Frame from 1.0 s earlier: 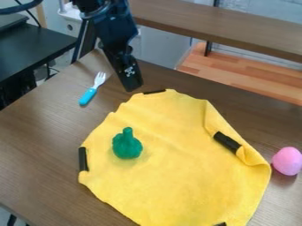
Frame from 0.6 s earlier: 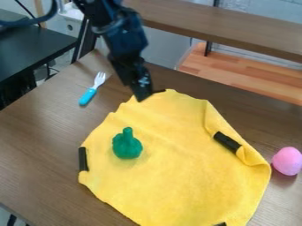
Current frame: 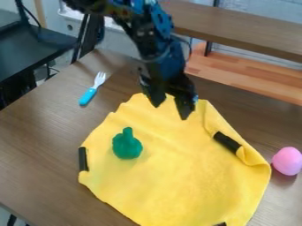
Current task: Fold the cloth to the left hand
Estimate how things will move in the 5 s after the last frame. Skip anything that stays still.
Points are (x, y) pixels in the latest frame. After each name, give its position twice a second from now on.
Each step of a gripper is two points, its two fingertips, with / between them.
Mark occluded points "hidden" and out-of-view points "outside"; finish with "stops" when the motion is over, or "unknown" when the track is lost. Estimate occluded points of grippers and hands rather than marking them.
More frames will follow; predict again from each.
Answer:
yellow cloth with black tabs: (174, 162) (174, 162) (174, 162) (174, 162) (174, 162) (174, 162) (168, 162) (161, 162) (153, 161) (141, 155) (120, 140)
black robot gripper: (157, 106)/(184, 119) (180, 121)/(212, 127) (196, 132)/(231, 133) (205, 139)/(241, 139) (209, 144)/(243, 143) (220, 145)/(234, 145) (202, 131)/(211, 130) (176, 114)/(184, 112) (150, 97)/(158, 94) (107, 96)/(116, 94) (67, 103)/(77, 102)

